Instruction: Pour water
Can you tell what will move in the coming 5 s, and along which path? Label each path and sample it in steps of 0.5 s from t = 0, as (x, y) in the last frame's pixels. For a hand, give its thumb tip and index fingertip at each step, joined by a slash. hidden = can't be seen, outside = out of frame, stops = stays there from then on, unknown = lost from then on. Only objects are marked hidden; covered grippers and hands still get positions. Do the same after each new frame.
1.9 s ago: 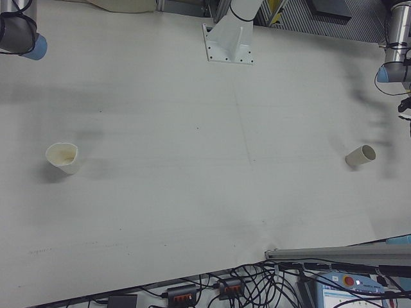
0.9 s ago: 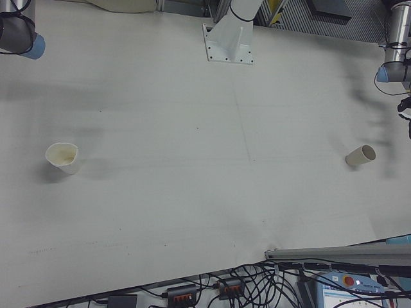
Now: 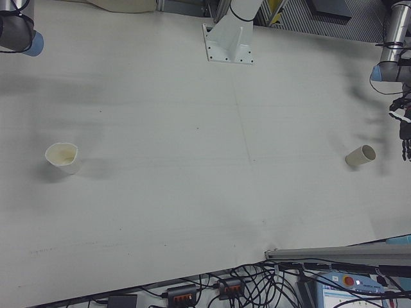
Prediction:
right robot hand: (389, 112)/(410, 160) (369, 125)/(395, 169) (364, 131)/(391, 175) (361, 137)/(389, 180) (359, 139)/(386, 182) (357, 140)/(384, 182) (354, 139)/(375, 177) (351, 139)/(364, 170) (349, 138)/(356, 164) (350, 138)/(357, 159) (351, 138)/(358, 154)

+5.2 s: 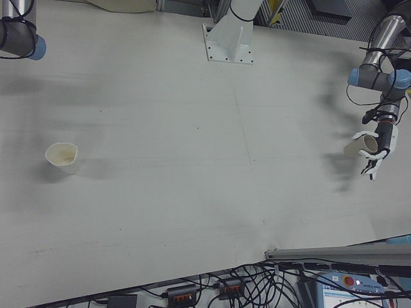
white paper cup with spout: (64, 158) (64, 158) (64, 158) (65, 158) (66, 158) (67, 155) (54, 139) (65, 111) (91, 75) (119, 52) (148, 55)
beige paper cup: (361, 146) (367, 141) (372, 137) (373, 136) (374, 135) (374, 135) (375, 135) (348, 130) (304, 120) (270, 112) (256, 108)
left robot hand: outside outside (70, 127)/(33, 191) (78, 131)/(48, 189) (85, 136)/(63, 186) (79, 143)/(74, 170) (71, 136)/(64, 162) (78, 106)/(76, 135) (95, 62)/(103, 95) (116, 35)/(130, 69) (146, 40)/(158, 72)
right robot hand: (352, 138)/(359, 151) (359, 133)/(366, 147) (366, 128)/(373, 143) (367, 127)/(374, 142) (368, 127)/(375, 142) (369, 127)/(376, 142) (370, 127)/(376, 142) (342, 120)/(346, 135) (295, 110)/(297, 124) (260, 101)/(259, 115) (246, 97)/(245, 110)

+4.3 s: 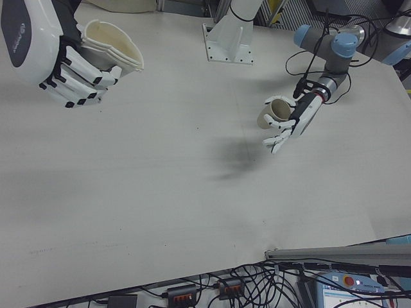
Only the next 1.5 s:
white paper cup with spout: (109, 51) (138, 54) (167, 57) (195, 60)
beige paper cup: (274, 114) (261, 109) (247, 105) (234, 101)
left robot hand: (106, 33)/(120, 68) (136, 38)/(149, 71) (167, 43)/(177, 74) (196, 48)/(205, 77)
right robot hand: (265, 103)/(264, 116) (251, 98)/(249, 112) (237, 94)/(235, 107) (224, 89)/(221, 103)

